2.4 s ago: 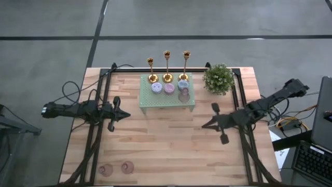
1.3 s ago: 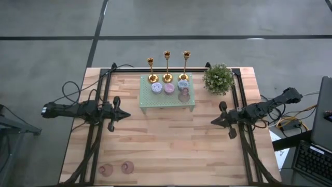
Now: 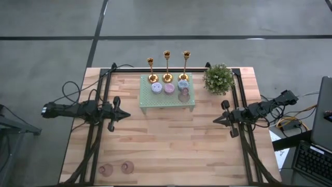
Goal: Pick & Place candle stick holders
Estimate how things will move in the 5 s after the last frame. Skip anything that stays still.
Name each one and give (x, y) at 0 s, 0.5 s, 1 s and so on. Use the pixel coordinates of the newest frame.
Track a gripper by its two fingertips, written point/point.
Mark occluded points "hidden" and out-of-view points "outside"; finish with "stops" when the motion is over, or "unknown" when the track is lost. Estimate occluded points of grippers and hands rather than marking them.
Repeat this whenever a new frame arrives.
robot's left gripper: (131, 116)/(131, 116) (128, 108)/(128, 109) (131, 123)/(131, 123) (144, 136)/(142, 141) (139, 148)/(138, 156) (129, 161)/(130, 169) (122, 167)/(124, 175) (126, 167)/(127, 171) (129, 160)/(129, 162) (137, 148)/(137, 149) (145, 133)/(145, 134)

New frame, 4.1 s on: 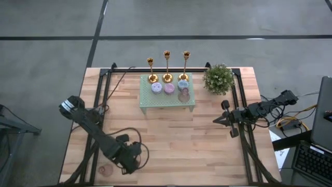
robot's left gripper: (130, 156)/(130, 158) (138, 145)/(138, 147) (147, 129)/(147, 130) (156, 113)/(155, 114) (161, 102)/(160, 103) (167, 97)/(167, 98) (169, 94)/(168, 95) stops

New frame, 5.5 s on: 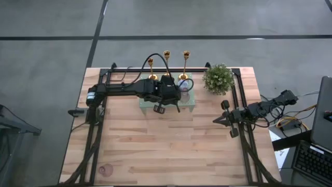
pink glass candlestick holder: (106, 170) (106, 170) (106, 170) (106, 170) (106, 170) (106, 170) (106, 170) (106, 170) (106, 169) (109, 164) (120, 154)
robot's left gripper: (169, 92)/(168, 96) (170, 91)/(169, 95) (152, 102)/(152, 107) (132, 134)/(133, 139) (117, 163)/(119, 168) (103, 174)/(105, 178) (104, 174)/(106, 178) (98, 175)/(101, 178) (101, 173)/(103, 176) (105, 167)/(106, 168) (116, 156)/(116, 157)

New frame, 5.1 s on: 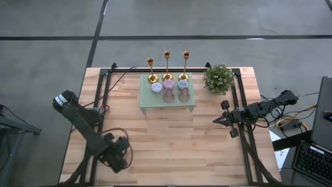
pink glass candlestick holder: (122, 152) (135, 142) (142, 137) (150, 131) (160, 124) (168, 118) (162, 96) hidden hidden hidden hidden
robot's left gripper: (118, 154)/(119, 155) (130, 145)/(130, 146) (139, 137)/(139, 138) (147, 130)/(147, 131) (154, 116)/(154, 117) (162, 112)/(162, 113) (156, 98)/(156, 99) (153, 95)/(153, 96) (153, 94)/(153, 95) (154, 93)/(154, 97) (151, 89)/(152, 95)

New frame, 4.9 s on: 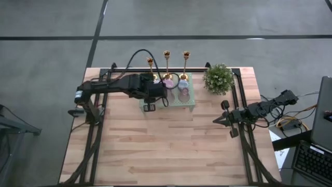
robot's left gripper: (153, 89)/(153, 96) (146, 94)/(146, 95) (142, 103)/(142, 103) (134, 107)/(134, 108) (128, 110)/(128, 110) (130, 112)/(130, 113) stops

